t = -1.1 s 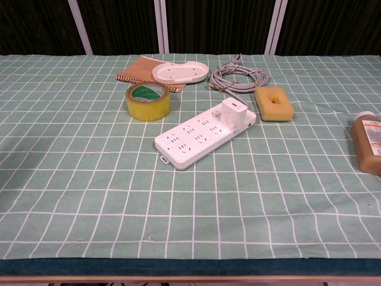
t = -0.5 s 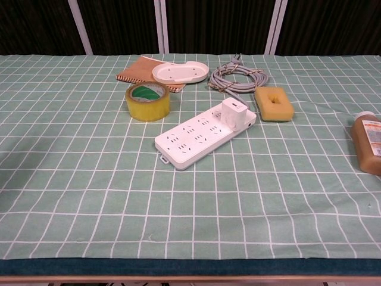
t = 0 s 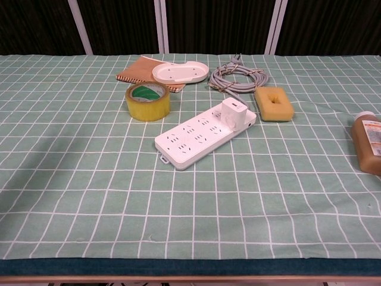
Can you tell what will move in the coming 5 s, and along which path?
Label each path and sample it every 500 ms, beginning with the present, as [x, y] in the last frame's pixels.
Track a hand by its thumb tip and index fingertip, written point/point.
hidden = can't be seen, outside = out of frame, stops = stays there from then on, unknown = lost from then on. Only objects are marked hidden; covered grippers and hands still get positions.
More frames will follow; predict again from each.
left robot hand: outside [75, 128]/[111, 79] [136, 150]/[169, 111] [155, 169]/[186, 136] [161, 177]/[190, 146] [162, 178]/[191, 147] [163, 178]/[192, 147] [165, 178]/[194, 147] [166, 179]/[195, 149] [166, 181]/[196, 150] [168, 183]/[198, 152]
right robot hand: outside outside [380, 99]/[349, 5] [323, 93]/[284, 12] [275, 101]/[232, 36] [255, 117]/[217, 71] [250, 129]/[222, 97] [243, 133]/[223, 110] [239, 132]/[222, 113] [240, 131]/[224, 111] [242, 131]/[226, 111]

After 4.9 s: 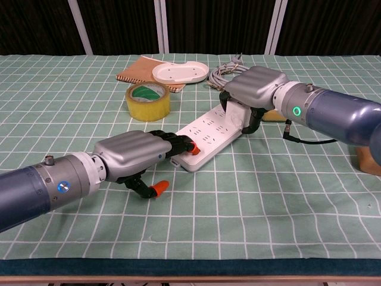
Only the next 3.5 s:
white USB charger: [238, 113] [238, 108] [238, 103] [238, 93] [240, 80] [284, 53] [329, 89] [318, 136]
left robot hand: [168, 183]/[198, 152] [168, 183]/[198, 152] [171, 184]/[200, 153] [174, 181]/[202, 149] [176, 170]/[203, 139] [166, 98]/[190, 58] [89, 89]/[113, 39] outside
right robot hand: [242, 132]/[226, 111] [242, 127]/[225, 108] [242, 122]/[226, 102] [241, 113]/[225, 92] [243, 101]/[226, 77] [283, 77]/[267, 50] [330, 111]/[310, 82] outside

